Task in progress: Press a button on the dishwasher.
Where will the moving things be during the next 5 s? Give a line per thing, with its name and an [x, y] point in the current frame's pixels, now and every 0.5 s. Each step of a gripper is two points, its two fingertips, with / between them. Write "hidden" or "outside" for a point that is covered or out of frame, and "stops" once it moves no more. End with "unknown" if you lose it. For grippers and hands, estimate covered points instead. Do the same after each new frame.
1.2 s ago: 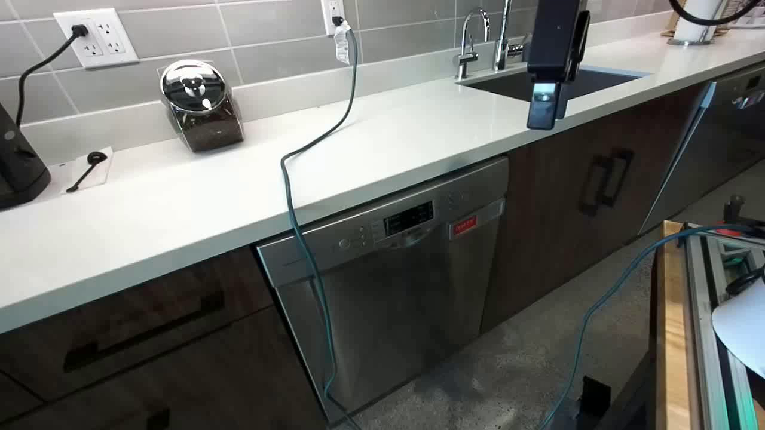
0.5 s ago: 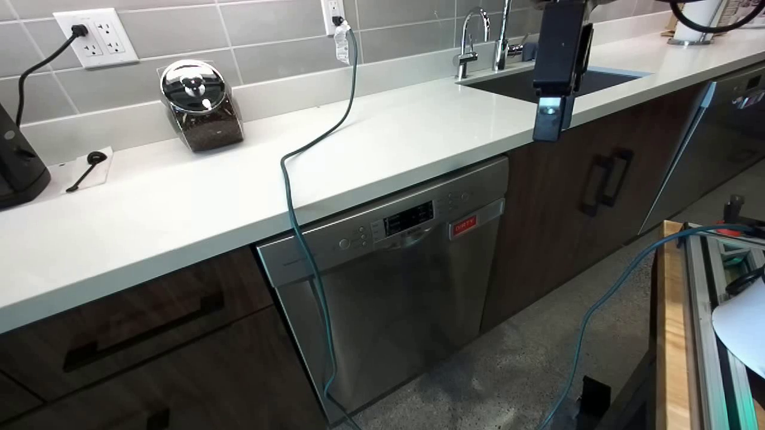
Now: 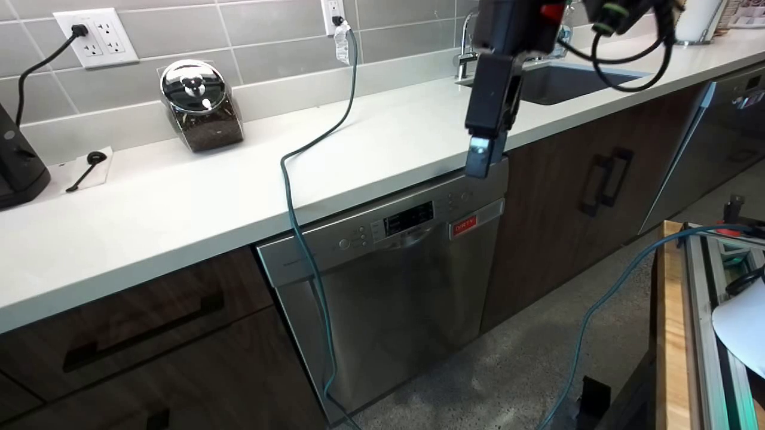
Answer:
gripper: [492, 161]/[478, 175] [442, 222]/[427, 249] [413, 238]/[392, 268] [409, 242]/[386, 271] [406, 243]/[381, 270] [398, 247]/[379, 265] [387, 254]/[385, 257] [387, 250]/[387, 250] [387, 246]/[387, 246] [385, 244]/[384, 244] [382, 243]/[382, 243]

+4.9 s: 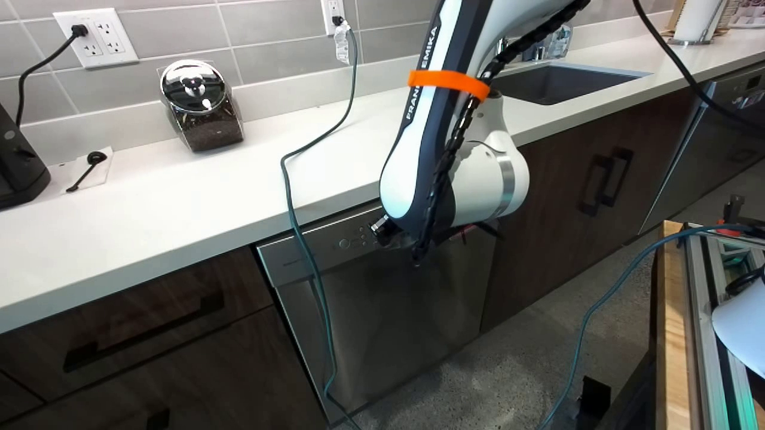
gripper: [382, 242]/[382, 242] [381, 244]/[381, 244] [381, 244]/[381, 244] [381, 244]/[381, 244] [381, 244]/[381, 244] [396, 246]/[378, 256] [420, 244]/[390, 265] [425, 239]/[397, 264] [425, 217]/[397, 244] [422, 184]/[392, 212] [424, 159]/[391, 185]

